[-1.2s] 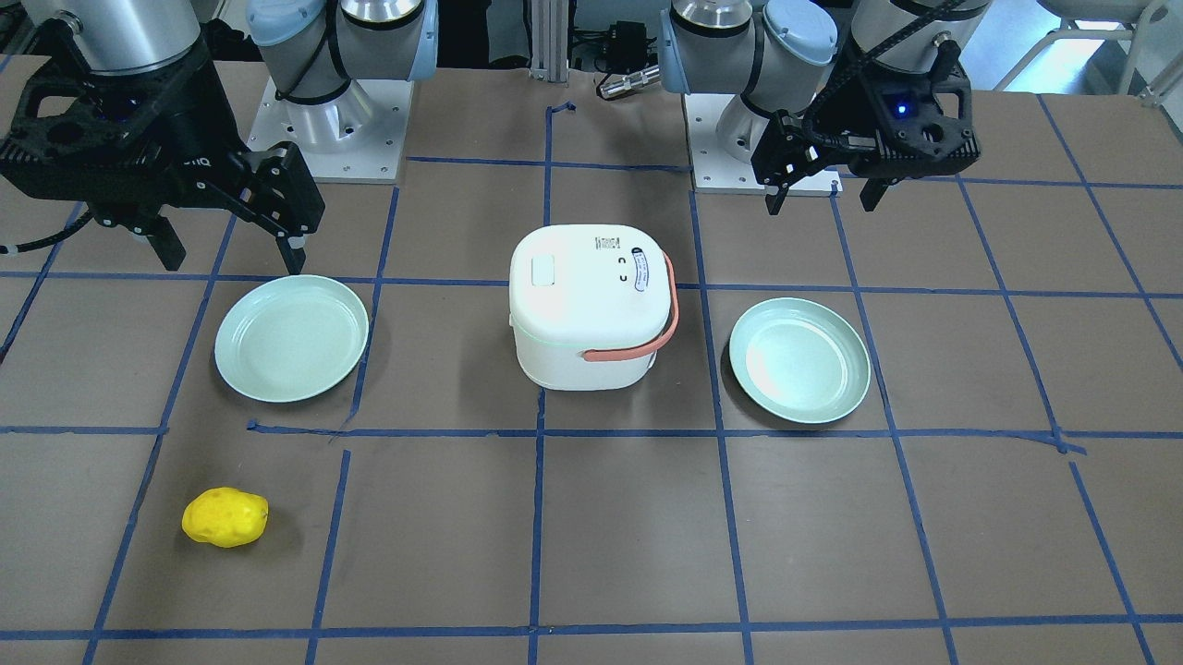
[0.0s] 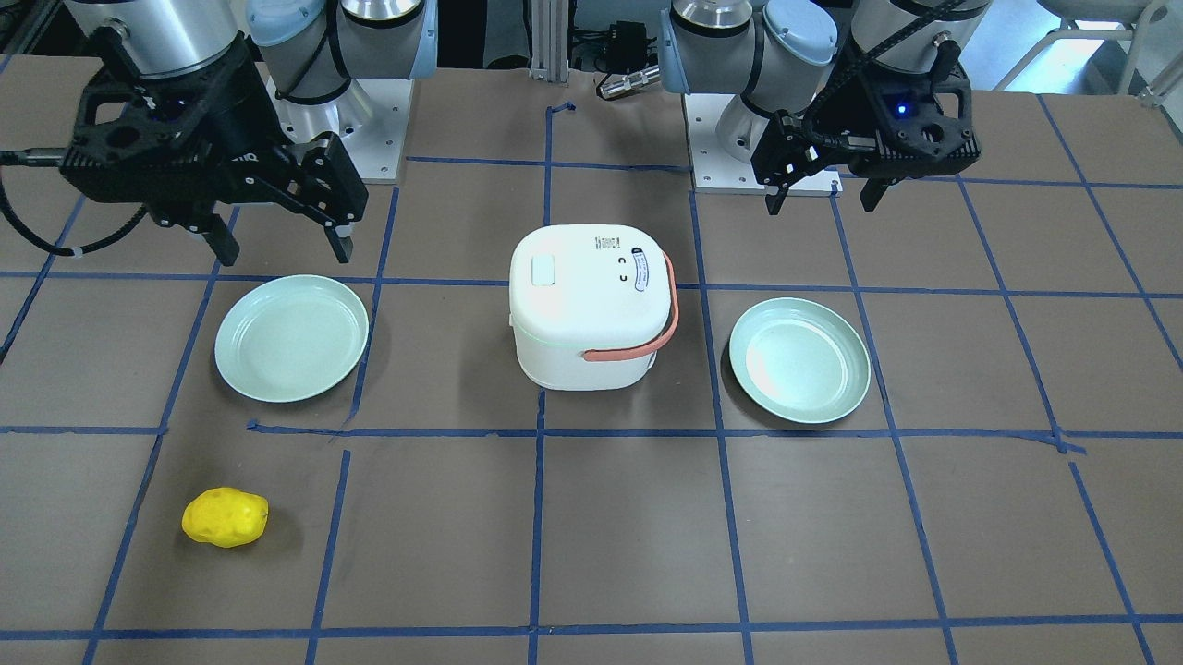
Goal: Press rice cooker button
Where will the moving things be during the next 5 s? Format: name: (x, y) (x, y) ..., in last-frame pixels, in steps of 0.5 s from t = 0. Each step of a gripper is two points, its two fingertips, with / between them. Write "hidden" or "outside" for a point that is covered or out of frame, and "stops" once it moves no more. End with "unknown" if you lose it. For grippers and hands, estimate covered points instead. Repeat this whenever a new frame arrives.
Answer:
robot's right gripper: (340, 258)/(234, 258) (468, 260)/(378, 261) (530, 262)/(484, 263) (529, 257)/(529, 257) (527, 268)/(527, 268) (533, 274)/(533, 274) (535, 274)/(535, 274) (536, 276)/(536, 276) (543, 275)/(543, 275) (540, 275)/(540, 275) (538, 279)/(527, 279)

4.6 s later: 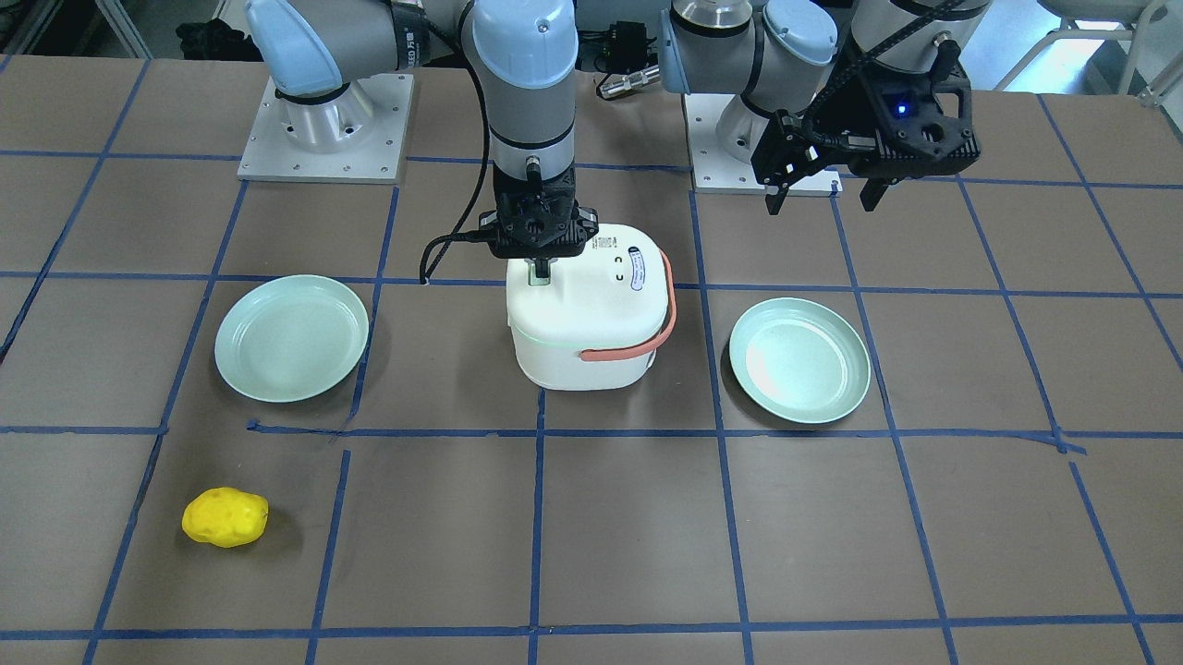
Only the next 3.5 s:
robot's right gripper: (540, 275)/(539, 275) (540, 281)/(522, 281) (483, 269)/(393, 267) (378, 250)/(271, 252) (306, 257)/(190, 256) (295, 254)/(178, 252) (297, 236)/(180, 235) (298, 230)/(182, 228)

